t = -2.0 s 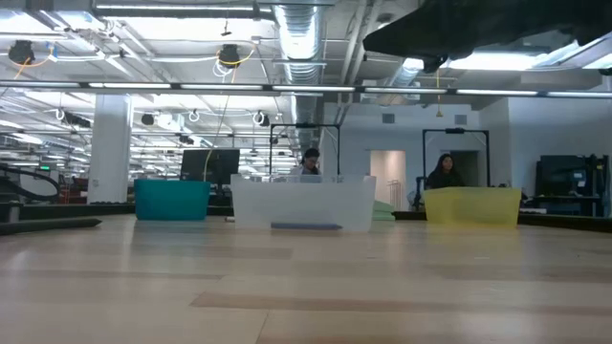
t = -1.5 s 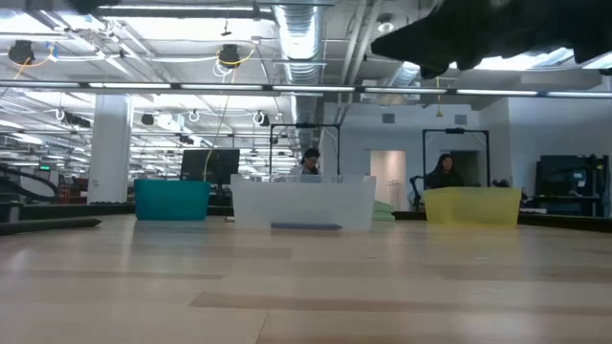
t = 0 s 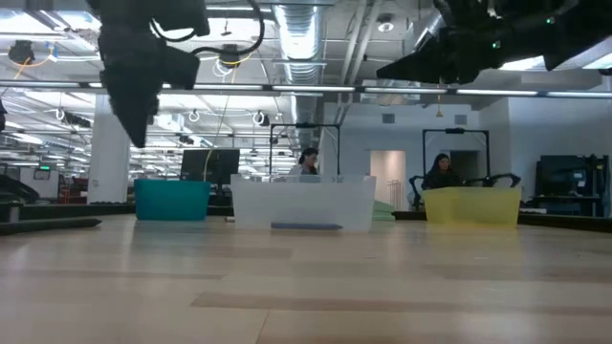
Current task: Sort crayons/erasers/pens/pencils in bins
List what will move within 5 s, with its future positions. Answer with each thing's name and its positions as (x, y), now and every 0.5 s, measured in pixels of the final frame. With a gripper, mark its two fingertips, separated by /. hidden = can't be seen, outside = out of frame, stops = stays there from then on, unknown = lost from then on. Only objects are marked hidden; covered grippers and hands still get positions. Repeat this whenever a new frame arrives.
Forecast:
black pen: (46, 226) (46, 226) (46, 226) (45, 225) (45, 225) (44, 225) (46, 225) (45, 224) (41, 224) (75, 197) (135, 152)
robot's left gripper: (142, 146)/(142, 144) (88, 183)/(94, 182) (64, 212)/(78, 210) (71, 225)/(85, 224) (74, 226)/(82, 226) (87, 225)/(89, 225) (85, 214)/(91, 212) (71, 213)/(78, 211) (47, 231)/(54, 230) (48, 231)/(49, 231) (123, 180)/(123, 180)
robot's right gripper: (378, 73)/(378, 73) (377, 88)/(377, 88) (376, 85)/(376, 85) (375, 79)/(374, 79) (375, 80)/(375, 80) (373, 75)/(373, 75) (373, 77)/(373, 77) (374, 84)/(374, 84) stops

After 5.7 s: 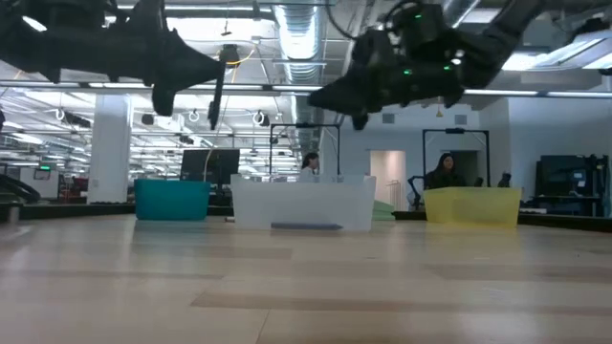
black pen: (218, 90) (227, 85) (236, 80) (245, 75) (246, 77) (276, 80) (387, 122) hidden hidden hidden hidden
robot's left gripper: (223, 71)/(224, 70) (245, 64)/(245, 62) (249, 62)/(249, 60) (251, 55)/(251, 54) (251, 55)/(251, 53) (246, 44)/(243, 33) (241, 75)/(241, 71) (241, 82)/(241, 81) (240, 84)/(240, 84) (240, 89)/(240, 89) (239, 93)/(239, 93)
robot's right gripper: (311, 97)/(311, 99) (251, 65)/(252, 86) (240, 69)/(244, 86) (241, 59)/(243, 70) (242, 61)/(243, 64) (263, 71)/(264, 74) (373, 113)/(375, 114) (453, 184)/(456, 184) (467, 212)/(470, 211) (457, 186)/(467, 183) (411, 157)/(412, 157)

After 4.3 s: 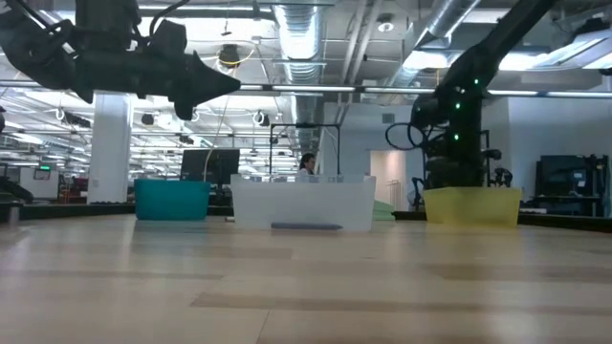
robot's right gripper: (463, 203)/(470, 200) (436, 169)/(439, 169) (413, 150)/(413, 151) (580, 173)/(580, 173) outside outside outside outside outside (610, 210)/(608, 211) (410, 138)/(410, 139)

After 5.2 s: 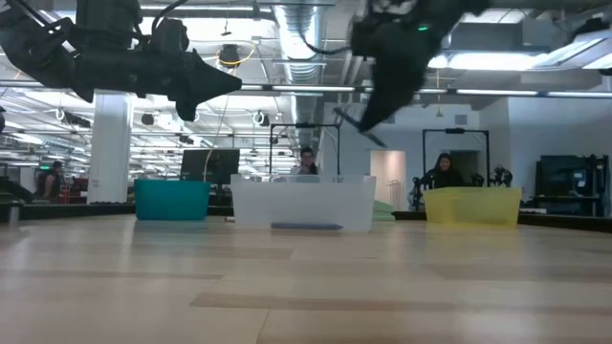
dark crayon: (361, 128) (308, 177) hidden hidden hidden hidden hidden hidden hidden hidden hidden
robot's left gripper: (241, 84)/(241, 83) (241, 85)/(241, 85) (241, 91)/(241, 90) (245, 105)/(245, 105) (250, 157)/(250, 157) (240, 193)/(240, 193) (246, 210)/(244, 211) (242, 214)/(240, 215) (241, 229)/(239, 230) (238, 225)/(238, 225) (227, 207)/(227, 207)
robot's right gripper: (363, 130)/(363, 131) (311, 180)/(312, 180) (310, 200)/(311, 200) (337, 144)/(336, 144) (372, 117)/(372, 117) (377, 109)/(377, 109) (376, 116)/(376, 116) (376, 116)/(376, 116) (376, 116)/(376, 116) (376, 117)/(376, 117) (380, 122)/(379, 122)

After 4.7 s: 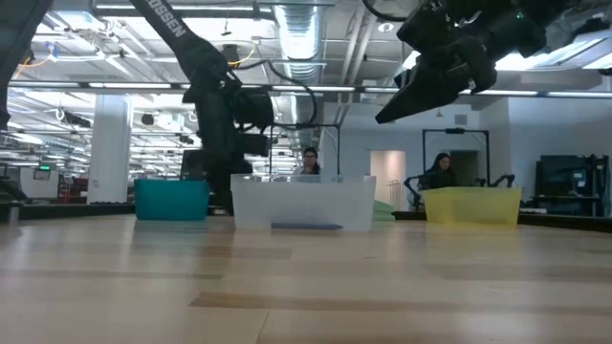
orange pencil: (256, 218) (249, 218) (245, 219) (245, 220) (245, 220) (245, 220) (245, 220) (245, 220) (241, 220) (236, 220) (234, 221)
robot's left gripper: (232, 215)/(232, 215) (230, 199)/(230, 199) (239, 188)/(239, 188) (224, 193)/(224, 193) (229, 198)/(228, 198) (225, 212)/(225, 213) (225, 222)/(225, 222) (227, 230)/(227, 230) (226, 223)/(226, 223) (228, 209)/(228, 209) (229, 209)/(229, 208)
robot's right gripper: (378, 119)/(378, 119) (374, 120)/(373, 120) (365, 142)/(364, 142) stops

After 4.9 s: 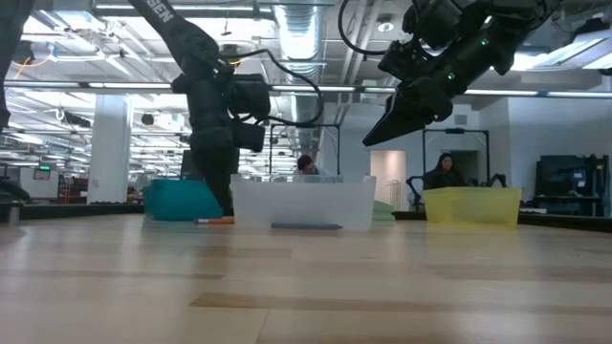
orange pencil: (234, 221) (234, 221) (233, 221) (228, 220) (219, 221) (214, 222) (214, 222) (212, 221) (204, 220) (194, 220) (203, 225)
blue crayon: (306, 226) (306, 226) (306, 226) (309, 226) (312, 226) (312, 226) (312, 226) (312, 226) (314, 227) (319, 227) (320, 227)
robot's left gripper: (224, 208)/(224, 208) (223, 222)/(224, 224) (212, 232)/(212, 232) (214, 224)/(214, 224) (201, 213)/(201, 213) (180, 205)/(180, 205) (211, 210)/(214, 209) (203, 224)/(206, 224) (198, 228)/(198, 228) (175, 215)/(175, 215) (138, 220)/(138, 220)

